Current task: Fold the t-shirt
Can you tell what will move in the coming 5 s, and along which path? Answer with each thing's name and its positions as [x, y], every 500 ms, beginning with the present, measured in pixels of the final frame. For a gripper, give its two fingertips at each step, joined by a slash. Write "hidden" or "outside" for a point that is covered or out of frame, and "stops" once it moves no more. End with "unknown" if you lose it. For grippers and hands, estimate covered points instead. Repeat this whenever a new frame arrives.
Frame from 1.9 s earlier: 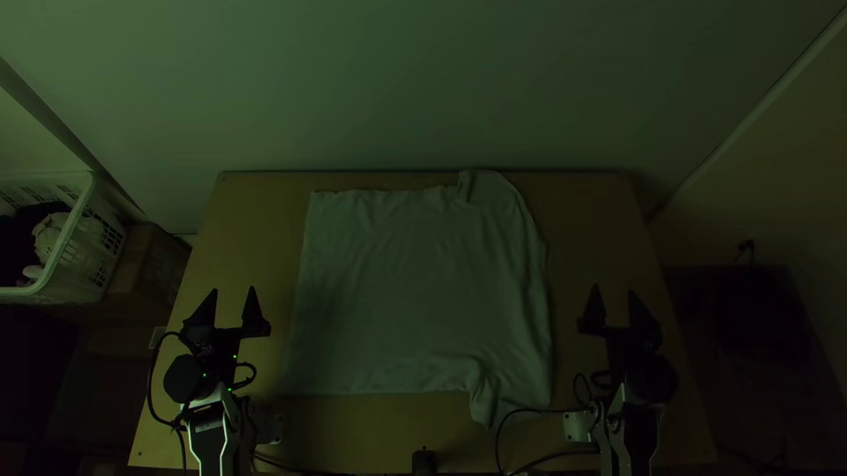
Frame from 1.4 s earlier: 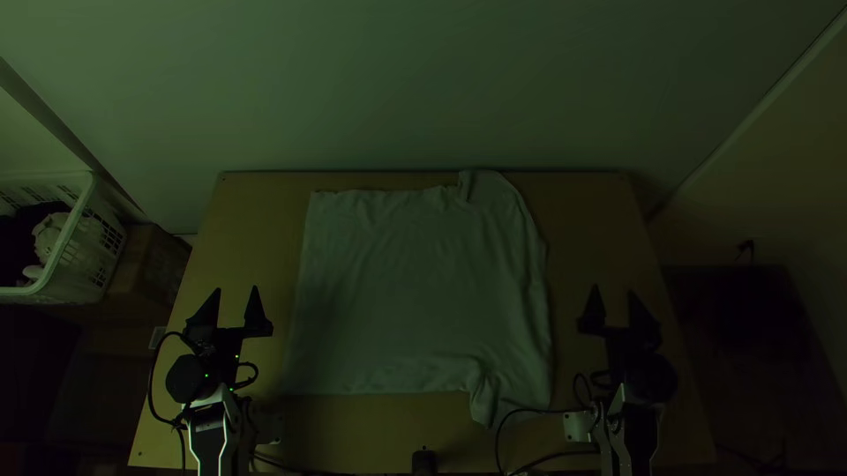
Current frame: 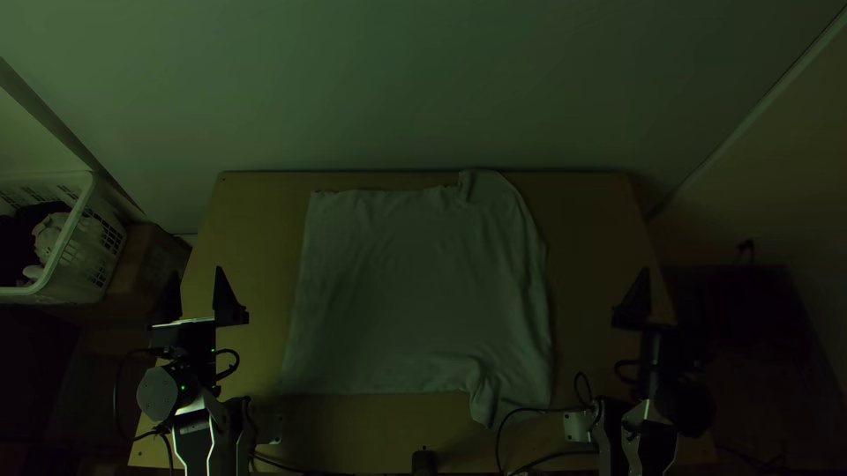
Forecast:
robot's left gripper: [177, 267]/[226, 262] [160, 231]/[210, 225] [160, 193]/[211, 189] [181, 168]/[228, 166] [198, 159]/[242, 156] [233, 168]/[271, 163] [254, 180]/[287, 175] [272, 178]/[303, 174] [286, 188]/[317, 185] [293, 185]/[323, 185] [294, 194]/[325, 195]
robot's right gripper: [643, 265]/[689, 273] [660, 225]/[707, 236] [644, 190]/[691, 197] [622, 157]/[666, 164] [594, 142]/[633, 152] [552, 144]/[586, 156] [530, 151]/[560, 163] [519, 164]/[548, 176] [512, 172]/[540, 183] stops

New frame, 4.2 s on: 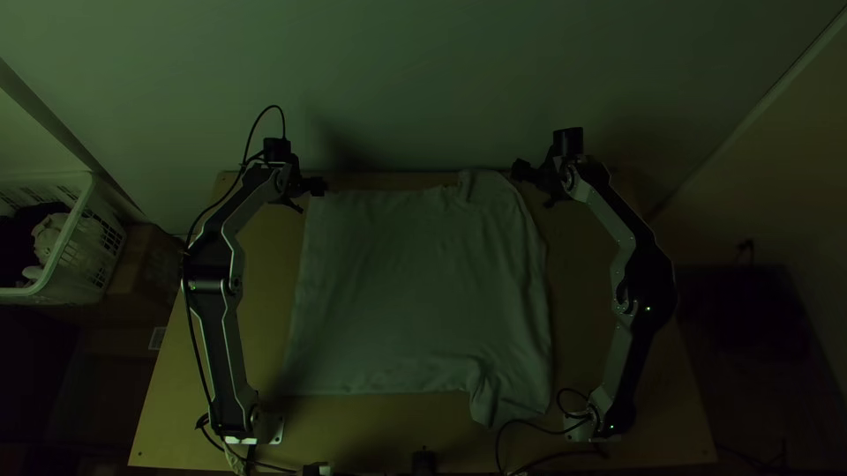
robot's left gripper: [289, 188]/[320, 187] [293, 189]/[324, 190] [296, 195]/[326, 197] [298, 195]/[329, 197] [298, 195]/[328, 197] [297, 194]/[327, 197] [307, 194]/[307, 194] [303, 189]/[303, 189] [301, 187]/[301, 187] [300, 184]/[300, 184] [298, 202]/[298, 202]
robot's right gripper: [511, 172]/[539, 184] [510, 175]/[538, 186] [507, 174]/[535, 186] [505, 182]/[533, 193] [501, 179]/[529, 189] [497, 182]/[525, 190] [504, 181]/[532, 189] [509, 182]/[538, 190] [512, 179]/[541, 187] [518, 174]/[548, 182] [517, 190]/[549, 197]

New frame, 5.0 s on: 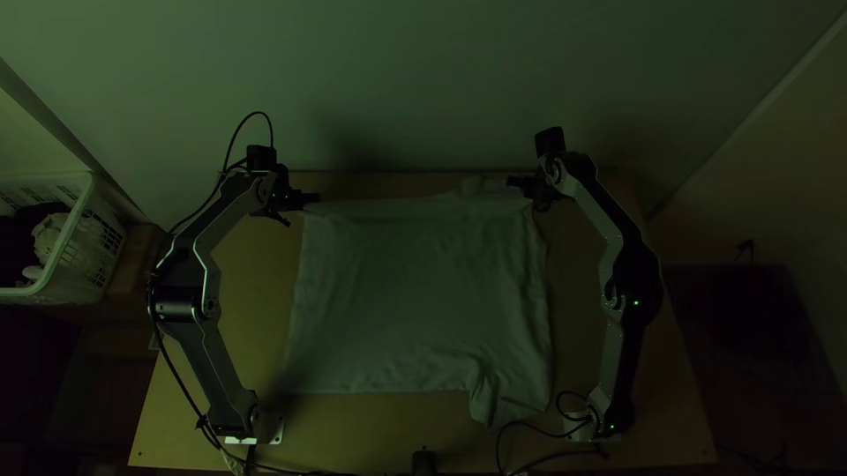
light grey t-shirt: [423, 297] [423, 306] [422, 313] stops
robot's left gripper: [298, 202]/[298, 202] [289, 216]/[289, 216] [287, 236]/[287, 236] [291, 245]/[291, 245] [274, 249]/[306, 247] [255, 254]/[290, 254] [247, 305]/[284, 310] [257, 354]/[290, 369] [258, 366]/[290, 384] [262, 370]/[292, 390] [265, 375]/[292, 398]
robot's right gripper: [517, 190]/[549, 197] [523, 211]/[556, 218] [523, 238]/[557, 243] [524, 258]/[558, 262] [533, 258]/[568, 263] [542, 270]/[582, 272] [543, 314]/[583, 315] [537, 344]/[575, 352] [536, 351]/[574, 360] stops

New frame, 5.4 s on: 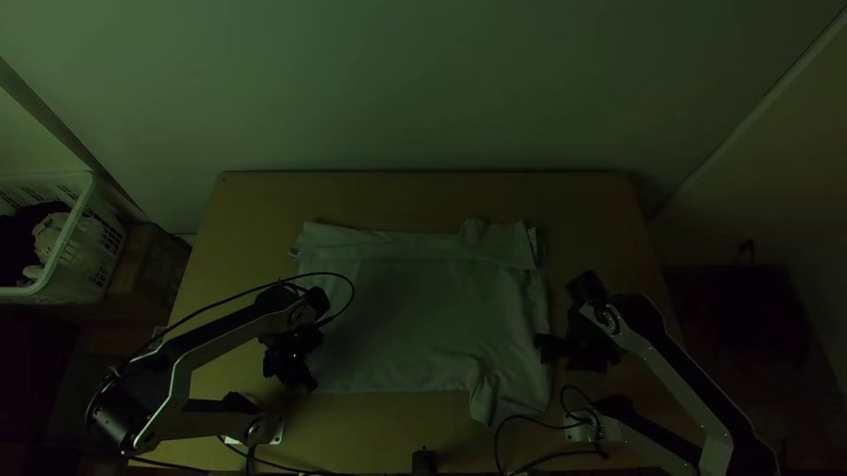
light grey t-shirt: [422, 316] [422, 316] [423, 315] [423, 311] [422, 301] [421, 292] [421, 280] [420, 271] [420, 266] stops
robot's left gripper: [273, 372]/[298, 398] [277, 366]/[303, 391] [272, 363]/[299, 385] [282, 356]/[286, 359] [279, 336]/[279, 336] [283, 303]/[283, 303] [285, 271]/[285, 271] [290, 240]/[290, 240] [298, 226]/[298, 226] [292, 234]/[322, 237] [290, 231]/[314, 224]
robot's right gripper: [533, 358]/[570, 366] [529, 374]/[567, 377] [525, 377]/[562, 376] [530, 367]/[566, 368] [530, 351]/[566, 353] [529, 323]/[565, 324] [527, 286]/[563, 290] [523, 258]/[557, 262] [520, 237]/[552, 243] [521, 231]/[552, 237] [546, 207]/[580, 213]

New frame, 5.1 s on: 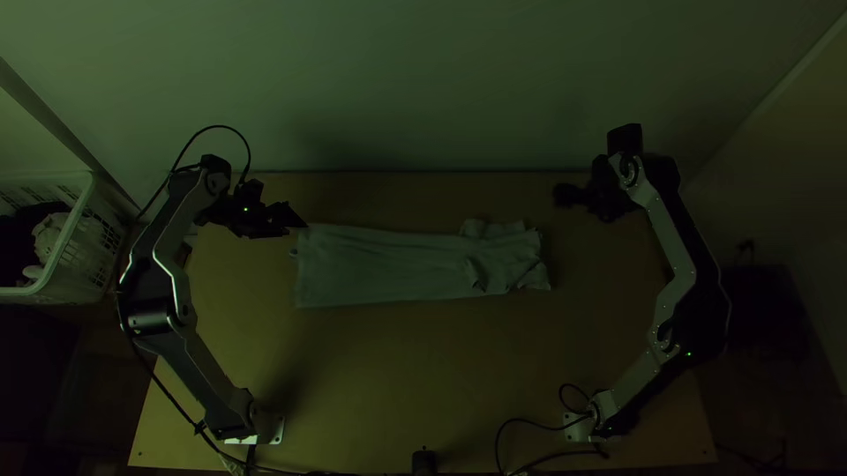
light grey t-shirt: [420, 263] [420, 263] [420, 263] [423, 262] [418, 263] [413, 264] [384, 261] [348, 257] [367, 258] [394, 260] [401, 259]
robot's left gripper: [286, 234]/[309, 226] [278, 260]/[297, 248] [295, 260]/[312, 251] [332, 259]/[351, 254] [329, 257]/[355, 257] [313, 261]/[342, 265] [261, 248]/[293, 248] [242, 232]/[278, 236] [298, 212]/[335, 221] [370, 227]/[404, 238] [416, 236]/[449, 244]
robot's right gripper: [553, 202]/[588, 209] [573, 185]/[611, 194] [580, 182]/[619, 191] [583, 182]/[622, 191] [580, 184]/[620, 192] [578, 199]/[617, 208] [577, 206]/[616, 215] [577, 209]/[616, 218] [578, 213]/[616, 223] [581, 223]/[619, 234] [575, 232]/[613, 243]

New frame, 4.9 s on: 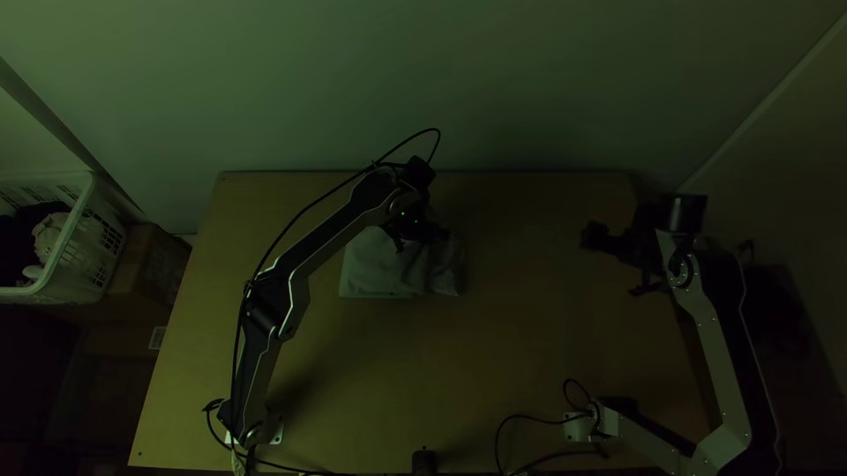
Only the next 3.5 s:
robot's left gripper: [408, 236]/[441, 245] [419, 233]/[452, 240] [373, 185]/[408, 192] [273, 133]/[314, 135] [170, 174]/[220, 172] [160, 258]/[213, 252] [203, 285]/[246, 278] [219, 291]/[260, 287]
robot's right gripper: [578, 229]/[616, 240] [569, 229]/[607, 239] [560, 202]/[599, 207] [594, 167]/[642, 164] [664, 181]/[723, 178] [639, 254]/[694, 248] [588, 276]/[629, 274] [577, 285]/[613, 288]

